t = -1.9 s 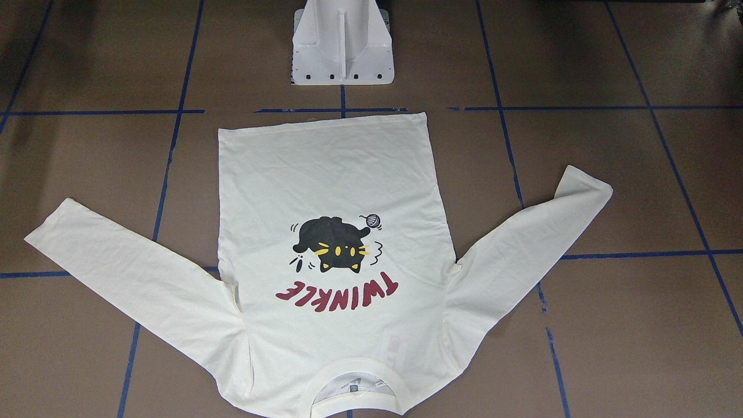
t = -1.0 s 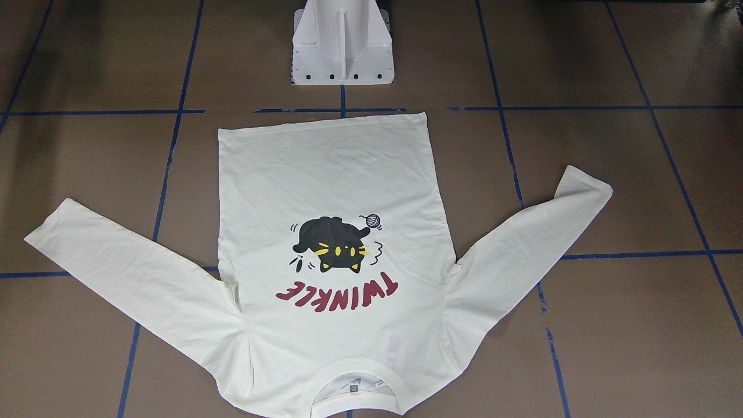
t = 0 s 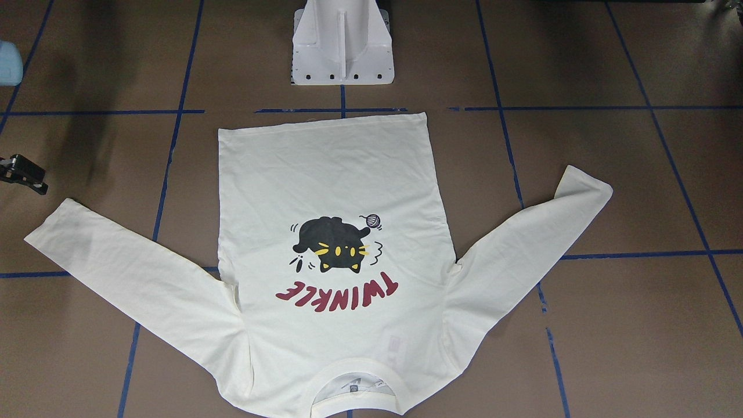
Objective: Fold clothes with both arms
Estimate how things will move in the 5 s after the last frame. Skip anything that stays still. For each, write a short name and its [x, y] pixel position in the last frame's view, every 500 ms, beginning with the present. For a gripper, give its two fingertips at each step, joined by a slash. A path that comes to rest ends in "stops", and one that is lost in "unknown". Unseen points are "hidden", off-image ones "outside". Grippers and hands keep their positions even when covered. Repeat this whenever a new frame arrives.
white long-sleeve cat-print shirt: [334, 267] [334, 267] [334, 267] [334, 267] [334, 267] [335, 267] [335, 267] [338, 267] [348, 268] [358, 269] [361, 268]
robot's right gripper: [44, 191]/outside [59, 216]/[16, 217] [61, 226]/[17, 227] [65, 226]/[22, 226] [74, 221]/[33, 222] [74, 219]/[46, 220] [72, 219]/[65, 219] [81, 220]/[80, 220] [154, 248]/[153, 248] [324, 280]/[322, 280] [433, 247]/[432, 248]

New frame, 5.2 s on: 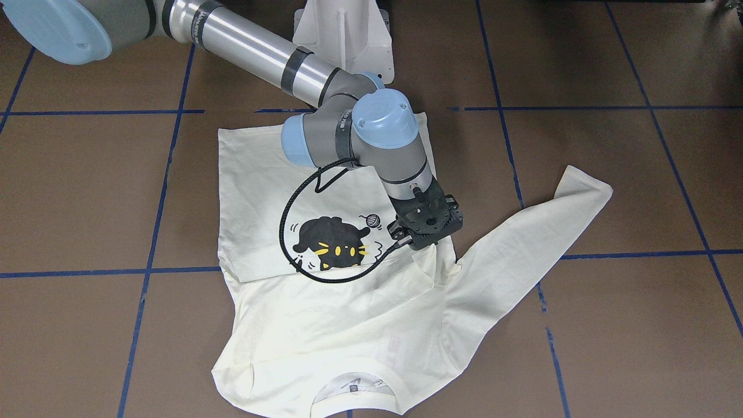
robot's left gripper: outside outside outside outside/[725, 205] [674, 182]/[640, 189] [616, 177]/[588, 190] [612, 178]/[585, 192] [605, 176]/[578, 190] [600, 176]/[574, 188] stops
robot's right gripper: [436, 242]/[435, 243] [458, 228]/[455, 230] [473, 215]/[442, 232] [422, 211]/[377, 223] [303, 228]/[254, 235] [203, 232]/[152, 238] [191, 231]/[140, 237] [191, 231]/[140, 236] [192, 230]/[141, 236] [192, 230]/[142, 235] [193, 222]/[142, 227]

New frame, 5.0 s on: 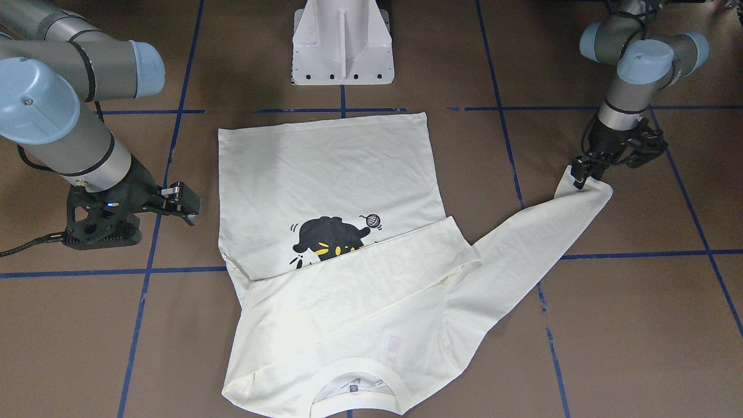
white long-sleeve cat-print shirt: [363, 266] [363, 266] [362, 266] [361, 266] [358, 267] [351, 268] [343, 268] stops
robot's left gripper: [596, 180]/[578, 189] [590, 183]/[581, 187] [584, 184]/[583, 185] [574, 180]/[574, 180] [555, 203]/[554, 203] [476, 234]/[475, 234] [328, 285]/[328, 286] [278, 281]/[277, 282] [247, 263]/[226, 270] [285, 249]/[243, 256] [362, 215]/[321, 218]
robot's right gripper: [193, 222]/[142, 227] [192, 221]/[141, 226] [190, 222]/[139, 227] [177, 220]/[125, 224] [136, 211]/[85, 212] [82, 196]/[30, 195] [67, 190]/[15, 189] [66, 191]/[14, 190] [68, 192]/[16, 191] [82, 184]/[32, 184] [148, 170]/[103, 169]

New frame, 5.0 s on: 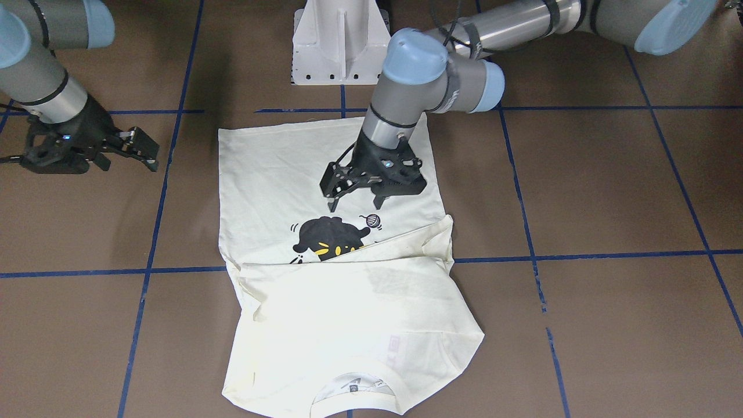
robot's left gripper: [370, 210]/[328, 213] [449, 156]/[404, 152] [458, 148]/[413, 143] [458, 144]/[413, 138] [458, 143]/[413, 138] [458, 143]/[413, 138] [458, 143]/[413, 138] [462, 145]/[418, 141] [456, 130]/[420, 132] [433, 110]/[404, 116] [435, 115]/[409, 122]
robot's right gripper: [155, 169]/[110, 168] [232, 148]/[193, 147] [249, 138]/[212, 136] [247, 138]/[212, 136] [240, 135]/[224, 135] [235, 134]/[229, 134] stops

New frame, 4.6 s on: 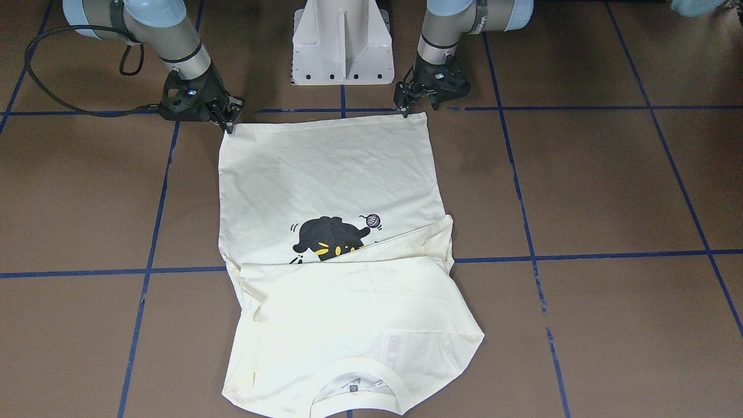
white long-sleeve cat-print shirt: [340, 268] [340, 268] [340, 268] [340, 268] [340, 268] [340, 268] [340, 268] [339, 263] [330, 234] [330, 223] [331, 216]
robot's left gripper: [433, 110]/[404, 117] [436, 117]/[410, 124] [437, 121]/[413, 127] [434, 121]/[413, 126] [429, 122]/[415, 126] [425, 122]/[418, 124] [422, 122]/[421, 122] [424, 110]/[424, 110] [425, 82]/[424, 82] [426, 35]/[426, 35] [419, 38]/[418, 38]
robot's right gripper: [232, 132]/[231, 132] [231, 133]/[230, 133] [231, 134]/[230, 134] [230, 135]/[229, 134] [229, 135]/[228, 135] [229, 135]/[228, 135] [229, 134]/[228, 134] [224, 119]/[222, 119] [218, 73]/[217, 73] [223, 44]/[222, 44] [227, 77]/[226, 77]

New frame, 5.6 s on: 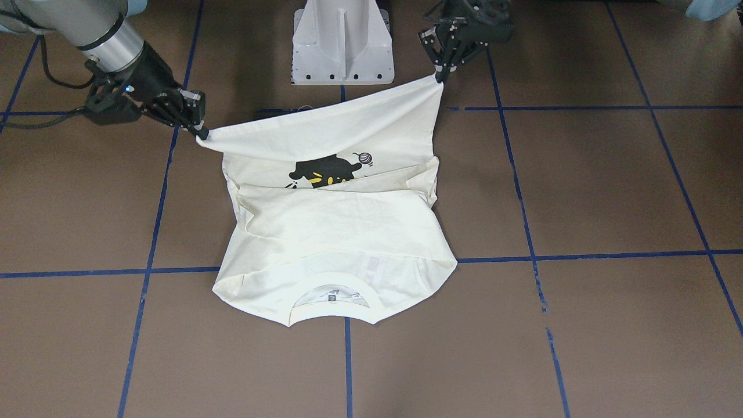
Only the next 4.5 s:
white long-sleeve cat-print shirt: [333, 208] [333, 229] [333, 238] stops
robot's left gripper: [446, 105]/[445, 105] [459, 151]/[458, 152] [467, 214]/[467, 214] [466, 254]/[465, 254] [462, 262]/[462, 262] [454, 268]/[453, 268] [468, 254]/[437, 260] [474, 220]/[431, 227] [470, 213]/[427, 219] [469, 212]/[425, 217]
robot's right gripper: [204, 161]/[202, 161] [202, 220]/[201, 220] [201, 267]/[200, 267] [201, 286]/[200, 285] [208, 291]/[206, 291] [224, 287]/[221, 287] [242, 277]/[212, 271] [246, 226]/[209, 223] [247, 206]/[210, 204] [245, 198]/[216, 196]

